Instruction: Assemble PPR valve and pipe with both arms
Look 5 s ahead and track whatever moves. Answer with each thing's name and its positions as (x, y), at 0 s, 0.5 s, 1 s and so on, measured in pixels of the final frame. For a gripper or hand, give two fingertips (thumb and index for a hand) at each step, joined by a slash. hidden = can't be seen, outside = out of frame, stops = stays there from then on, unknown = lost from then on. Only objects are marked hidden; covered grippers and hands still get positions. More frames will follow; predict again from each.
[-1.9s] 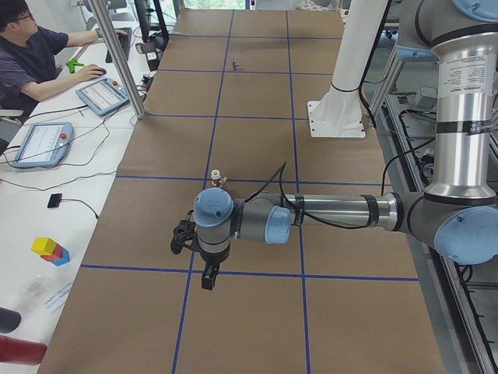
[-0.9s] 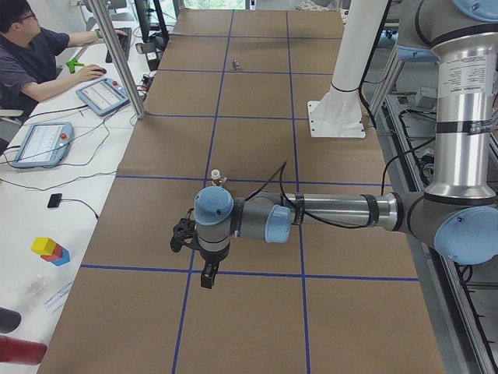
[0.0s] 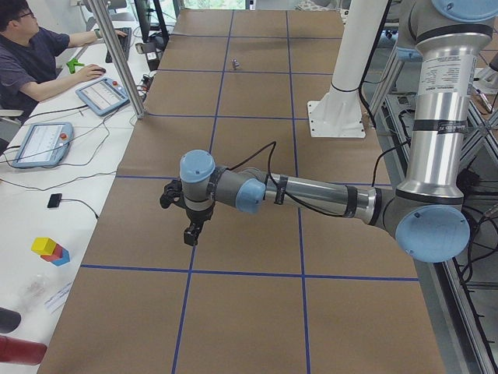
robot's left gripper: (195, 244)/(207, 221) (203, 197)/(211, 178) (219, 178)/(223, 160) (223, 177)/(227, 161) (221, 181)/(225, 165) (221, 182)/(224, 167) (219, 184)/(222, 169) (219, 184)/(222, 171) stops

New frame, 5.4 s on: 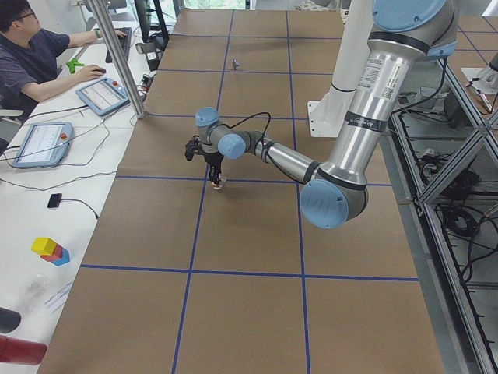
white and brass PPR valve: (218, 180) (215, 177) (214, 160) (217, 122) (220, 105) (224, 106) (227, 108) stops
robot's left gripper: (217, 184)/(219, 175) (216, 183)/(217, 175) (208, 159)/(209, 151) (216, 113)/(216, 107) (225, 96)/(224, 91) (226, 105)/(226, 100) (228, 110)/(228, 104) (229, 110)/(229, 105) (229, 112)/(229, 106) (228, 112)/(229, 102) (222, 110)/(224, 99)

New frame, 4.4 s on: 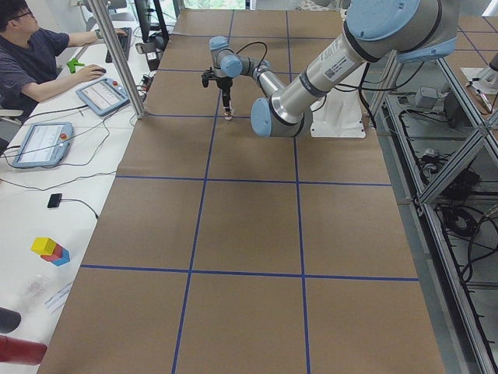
robot's left gripper: (228, 112)/(229, 102) (223, 109)/(225, 98) (218, 122)/(223, 110) (215, 128)/(220, 116) (214, 130)/(219, 117) stops
robot's right gripper: (249, 8)/(249, 2) (247, 7)/(247, 1) (236, 19)/(235, 13) (235, 45)/(233, 38) (238, 59)/(235, 52) (236, 64)/(233, 57) (236, 67)/(234, 60) (237, 68)/(235, 61) stops

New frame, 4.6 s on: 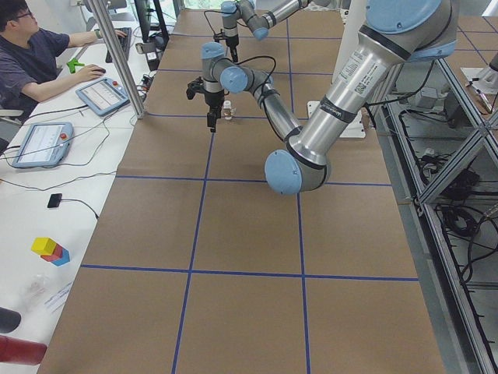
hand on the right: (117, 36)/(127, 34) (117, 36)/(127, 34) (117, 36)/(127, 35) (117, 36)/(126, 35) (107, 34)/(114, 32) (97, 33)/(101, 29) (83, 34)/(85, 31) (62, 41)/(62, 42) (41, 48)/(39, 54) (32, 48)/(29, 56) (29, 46)/(27, 53)
robot's left gripper: (214, 133)/(219, 120) (214, 133)/(219, 120) (214, 133)/(219, 120) (214, 133)/(219, 120) (214, 133)/(219, 120) (213, 138)/(220, 125) (211, 150)/(219, 137) (211, 156)/(218, 142) stops
robot's right gripper: (237, 68)/(236, 64) (237, 68)/(236, 64) (237, 68)/(236, 64) (237, 67)/(236, 65) (230, 59)/(229, 57) (218, 54)/(218, 52) (213, 70)/(215, 68) (220, 90)/(222, 87) (224, 97)/(226, 94) stops

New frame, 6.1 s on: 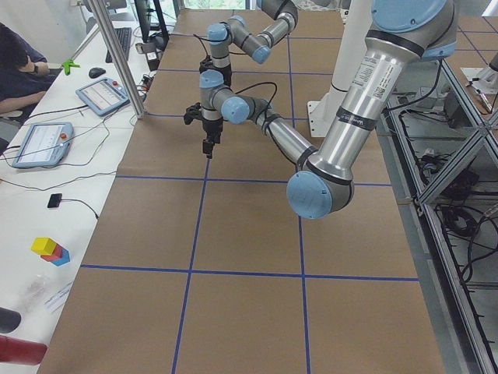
hand on the right: (28, 56)/(21, 66) (28, 54)/(22, 66) (27, 53)/(22, 65) (27, 52)/(22, 64) (26, 51)/(22, 62) (26, 50)/(22, 62) (26, 50)/(23, 62) (26, 50)/(23, 62) (26, 51)/(23, 62) (28, 59)/(25, 67) (30, 71)/(27, 75)

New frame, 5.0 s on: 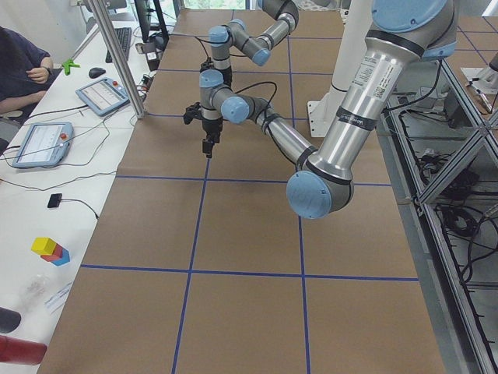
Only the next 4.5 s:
robot's left gripper: (209, 158)/(217, 144) (209, 158)/(217, 144) (209, 157)/(216, 144) (205, 161)/(213, 147) (196, 201)/(209, 182) (204, 241)/(216, 217) (216, 260)/(225, 233) (218, 267)/(225, 240) stops
robot's right gripper: (226, 105)/(230, 94) (226, 105)/(230, 95) (223, 96)/(228, 86) (222, 60)/(226, 50) (229, 24)/(228, 15) (237, 11)/(236, 4) (240, 10)/(241, 3) (242, 8)/(242, 1) stops

